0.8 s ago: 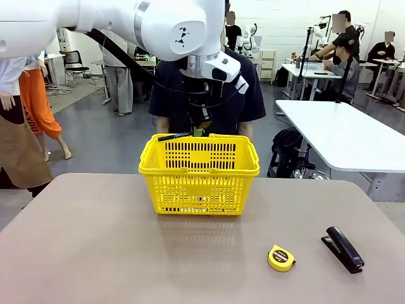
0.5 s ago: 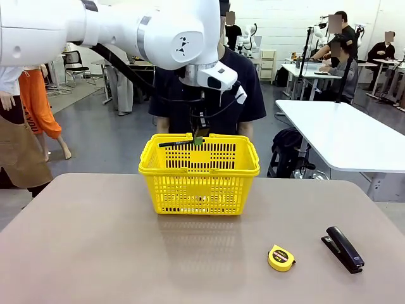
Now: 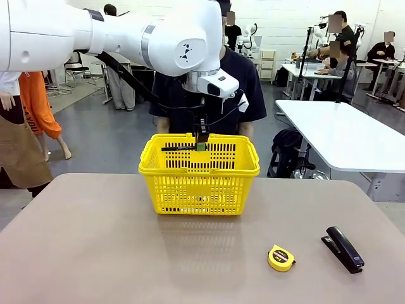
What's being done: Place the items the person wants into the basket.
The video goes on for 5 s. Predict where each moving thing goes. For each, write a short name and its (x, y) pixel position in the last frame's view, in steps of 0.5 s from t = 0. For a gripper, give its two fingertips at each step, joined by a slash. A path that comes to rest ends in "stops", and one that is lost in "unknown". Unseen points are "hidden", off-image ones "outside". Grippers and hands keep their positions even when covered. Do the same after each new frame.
black pen: (184, 148) (184, 149) (185, 162) (183, 179) (184, 191) (185, 190) (184, 206) stops
robot's left gripper: (202, 150)/(201, 148) (201, 151)/(201, 149) (201, 164)/(201, 163) (198, 183)/(198, 182) (197, 191)/(197, 187) (199, 189)/(199, 182) (200, 187)/(200, 178) (200, 185)/(200, 175) (201, 177)/(201, 166) (187, 151)/(189, 137) (140, 169)/(145, 147)

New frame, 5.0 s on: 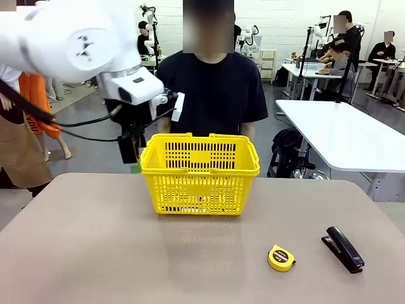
robot's left gripper: (140, 169)/(145, 147) (138, 175)/(143, 152) (138, 174)/(143, 151) (136, 169)/(142, 146) (55, 137)/(73, 112) outside outside outside outside outside outside

